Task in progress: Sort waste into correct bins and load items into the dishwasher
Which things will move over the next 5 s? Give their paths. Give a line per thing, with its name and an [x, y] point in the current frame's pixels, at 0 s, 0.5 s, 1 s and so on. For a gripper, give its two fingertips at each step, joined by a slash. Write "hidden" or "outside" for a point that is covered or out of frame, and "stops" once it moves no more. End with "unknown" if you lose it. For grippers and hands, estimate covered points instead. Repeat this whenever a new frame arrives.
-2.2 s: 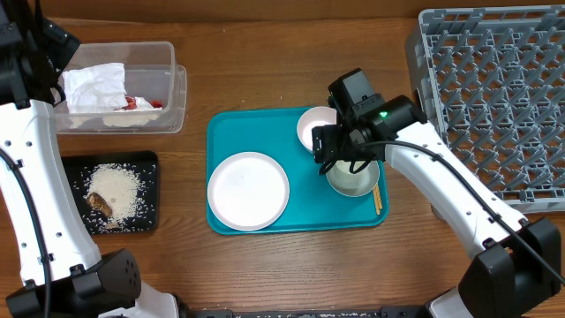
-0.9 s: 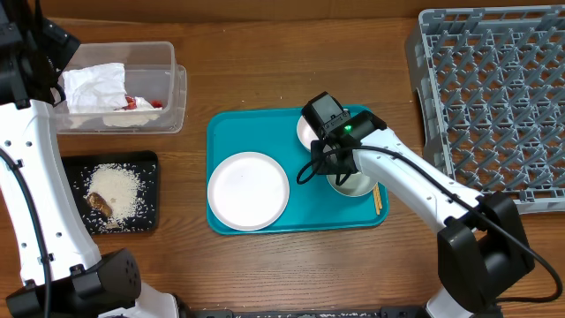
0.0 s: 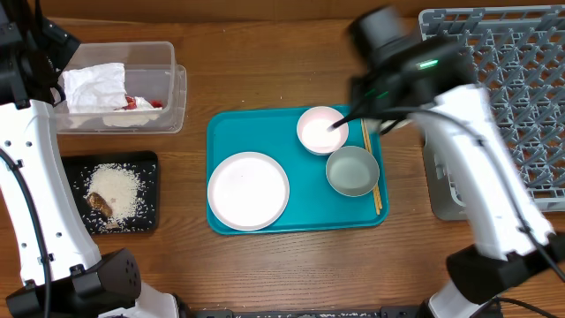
robot's right gripper: [374, 104]/[374, 104] [560, 74]/[561, 74] outside outside outside outside outside outside outside outside outside

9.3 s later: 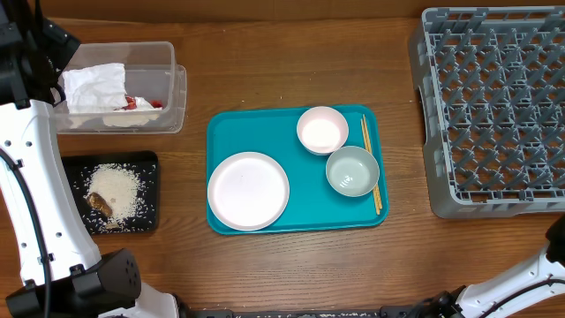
robot's right gripper: outside outside outside outside outside outside outside outside outside [403, 72]/[430, 89] [318, 160]/[343, 158]

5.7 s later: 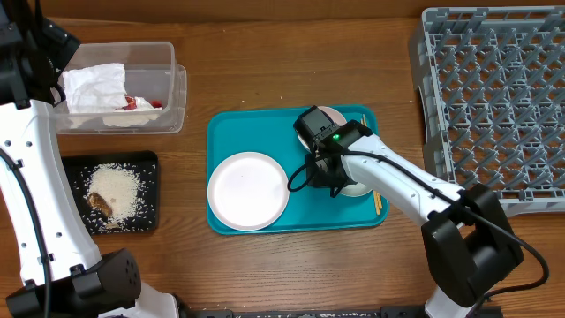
gray-green bowl: [352, 171] [352, 171] [355, 178] [369, 137] hidden hidden hidden [563, 70] hidden hidden hidden
robot's right gripper: [323, 179]/[331, 179] [325, 180]/[334, 180] [330, 179]/[331, 179] [336, 138]/[336, 138] [484, 25]/[484, 25] outside outside outside outside outside outside

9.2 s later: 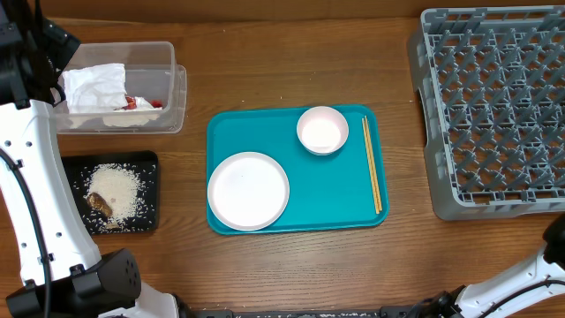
robot's right gripper: outside outside outside outside outside outside [377, 68]/[412, 87] [290, 106]/[317, 105] [282, 145]/[303, 143] [303, 143]/[306, 143] [353, 36]/[354, 36]

